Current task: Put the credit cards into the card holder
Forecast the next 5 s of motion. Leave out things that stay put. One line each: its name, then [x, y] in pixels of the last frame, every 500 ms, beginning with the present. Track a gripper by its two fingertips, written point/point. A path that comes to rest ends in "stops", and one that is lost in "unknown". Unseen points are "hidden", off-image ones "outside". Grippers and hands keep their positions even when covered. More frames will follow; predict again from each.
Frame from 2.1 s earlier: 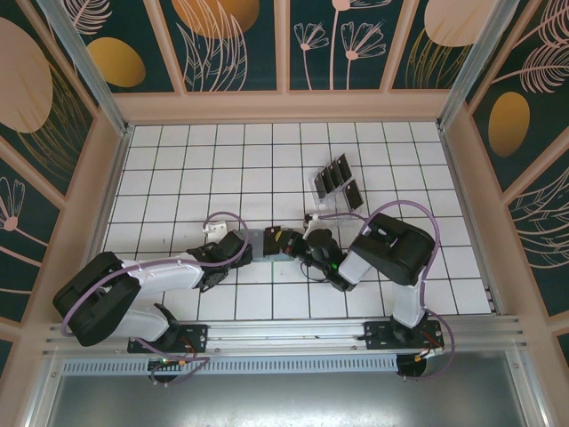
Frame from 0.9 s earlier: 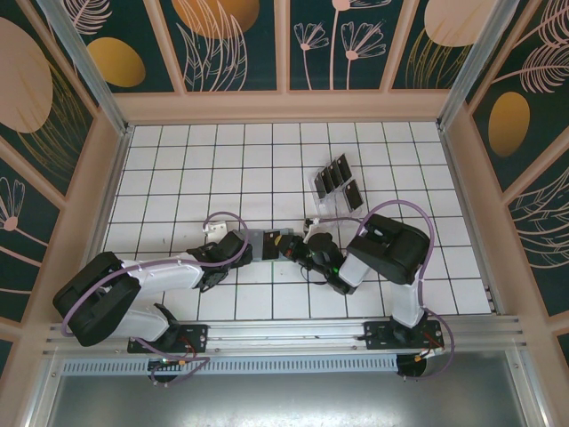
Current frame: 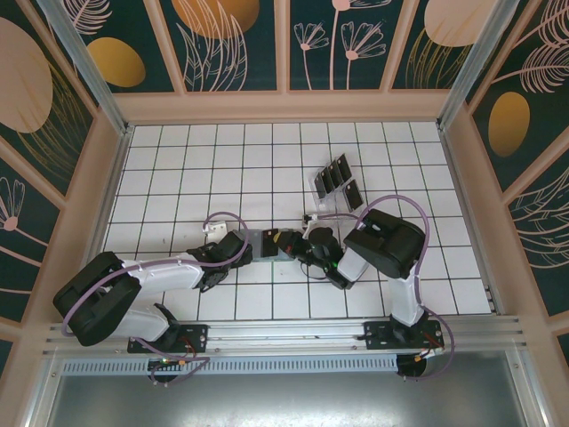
black credit card: [270, 243] [267, 243] [267, 243] [268, 243] [267, 244] [263, 246] [261, 246] [261, 246] [259, 247] [256, 248] [254, 249]
robot's right gripper: [276, 236]/[276, 236] [273, 237]/[273, 237] [265, 230]/[273, 234] [265, 230]/[277, 232] [264, 234]/[276, 235] [256, 235]/[268, 236] [260, 235]/[272, 235] [259, 241]/[271, 241] [260, 247]/[272, 247] [251, 250]/[264, 250] [255, 247]/[268, 246]

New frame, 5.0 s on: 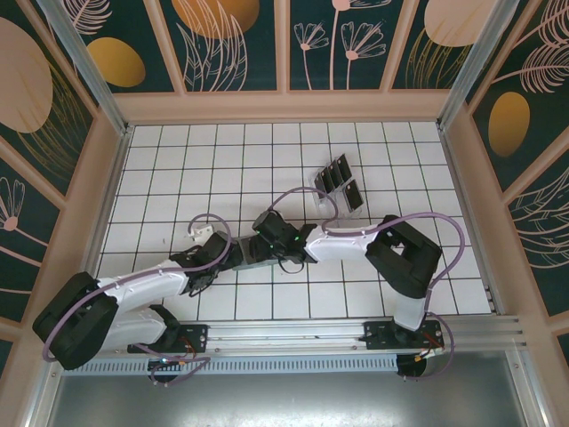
robot's left gripper: [203, 258]/[232, 249] [201, 260]/[230, 251] [200, 260]/[230, 251] [200, 260]/[230, 251] [200, 259]/[230, 250] [201, 259]/[231, 250] [200, 260]/[230, 251] [200, 259]/[230, 251] [200, 259]/[230, 251] [200, 259]/[230, 250] [198, 246]/[229, 236]
robot's right gripper: [255, 247]/[268, 246] [257, 244]/[267, 244] [257, 247]/[263, 247] [255, 248]/[258, 248] [246, 249]/[258, 249] [259, 247]/[271, 247] [260, 246]/[268, 246] [261, 250]/[266, 250] [258, 251]/[261, 251] [252, 251]/[260, 251] [260, 231]/[272, 231]

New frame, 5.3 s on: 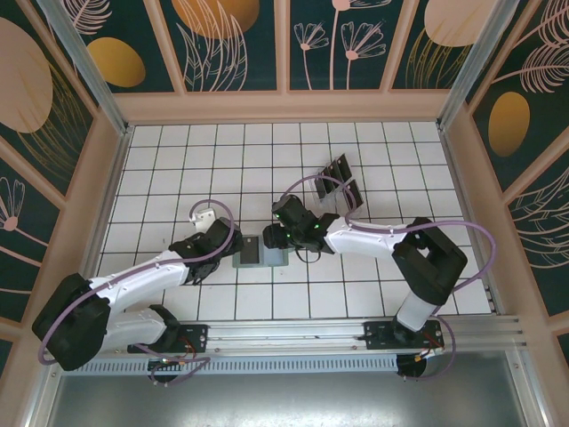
robot's left gripper: [201, 241]/[232, 233] [210, 239]/[240, 232] [220, 239]/[250, 234] [228, 243]/[256, 240] [228, 245]/[256, 242] [228, 246]/[256, 242] [235, 241]/[262, 238] [252, 235]/[276, 232] [264, 240]/[288, 236] [264, 244]/[289, 239] [246, 223]/[274, 216]
robot's right gripper: [268, 237]/[281, 235] [283, 234]/[298, 233] [293, 241]/[302, 241] [299, 243]/[299, 243] [296, 243]/[296, 243] [295, 243]/[295, 243] [295, 243]/[295, 243] [294, 243]/[294, 243] [297, 232]/[305, 233] [304, 239]/[311, 241] [283, 247]/[286, 247]

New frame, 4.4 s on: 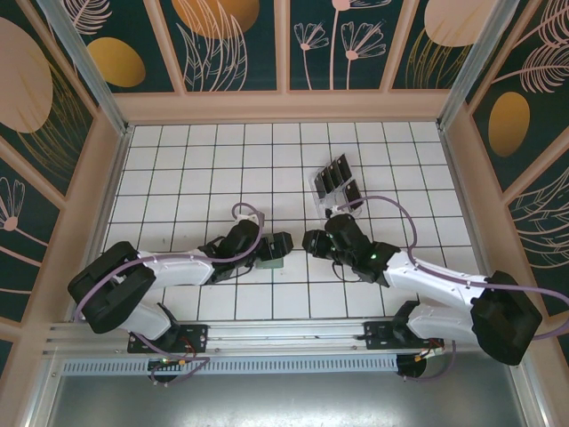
robot's left gripper: [265, 245]/[290, 240] [255, 226]/[283, 220] [223, 232]/[253, 226] [227, 254]/[256, 252] [232, 256]/[261, 256] stops
robot's right gripper: [306, 238]/[313, 239] [286, 247]/[290, 248] [277, 238]/[277, 238] [276, 238]/[276, 238] [274, 238]/[274, 238] [274, 239]/[274, 239] [274, 240]/[274, 240] [272, 235]/[274, 235] [287, 231]/[297, 231] [288, 236]/[295, 235] [288, 237]/[294, 236]

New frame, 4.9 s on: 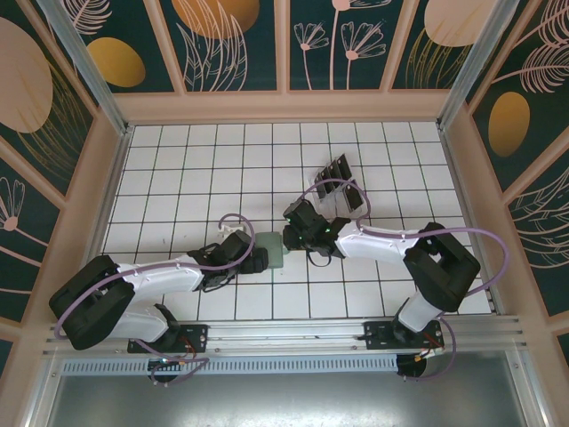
robot's right gripper: [288, 236]/[294, 236] [291, 241]/[296, 240] [291, 241]/[295, 241] [291, 243]/[294, 243] [291, 242]/[292, 242] [292, 242]/[292, 242] [282, 241]/[282, 241] [273, 243]/[273, 243] stops

